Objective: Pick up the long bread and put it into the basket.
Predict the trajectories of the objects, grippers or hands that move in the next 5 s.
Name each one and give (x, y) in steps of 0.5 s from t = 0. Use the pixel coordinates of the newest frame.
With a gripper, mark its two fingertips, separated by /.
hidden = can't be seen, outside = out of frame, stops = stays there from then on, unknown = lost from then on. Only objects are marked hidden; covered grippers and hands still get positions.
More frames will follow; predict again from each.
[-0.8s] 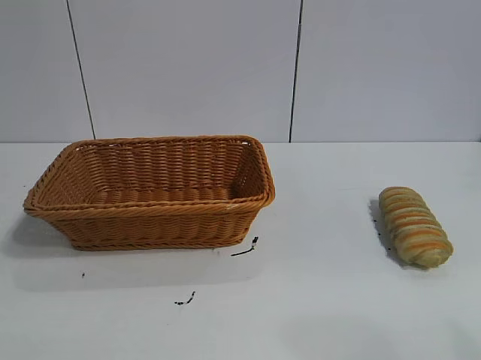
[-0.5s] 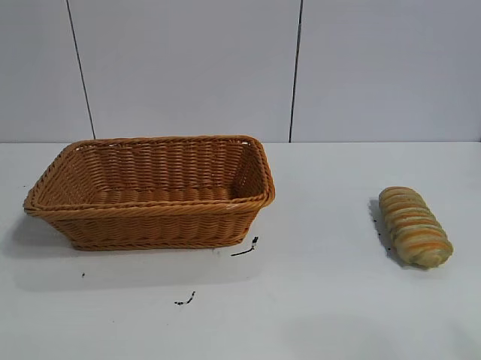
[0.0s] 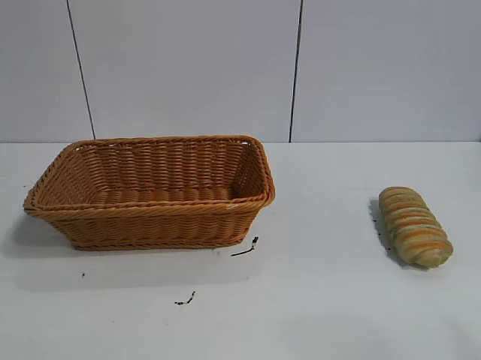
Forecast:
long striped bread: (413, 227) (413, 227) (413, 227) (413, 227) (413, 227) (413, 227) (413, 227) (413, 226) (395, 191) (361, 118) (318, 55)
black robot gripper: outside outside outside (407, 193)/(479, 187) (385, 220)/(455, 218) (375, 218)/(443, 216) (370, 221)/(437, 218) (382, 226)/(433, 220) (380, 193)/(410, 183) (346, 121)/(375, 110) (304, 59)/(330, 47)

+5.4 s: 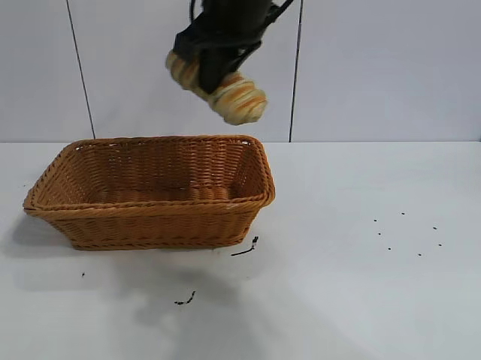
long striped bread: (216, 86) (146, 135) (144, 159) (132, 200) (131, 205) stops
black robot gripper: (207, 92)/(227, 77) (147, 150)/(156, 138) (144, 175)/(153, 162) (152, 142)/(193, 128) (198, 98)/(258, 88) (316, 95)/(373, 91) (374, 84)/(436, 83) outside outside outside outside

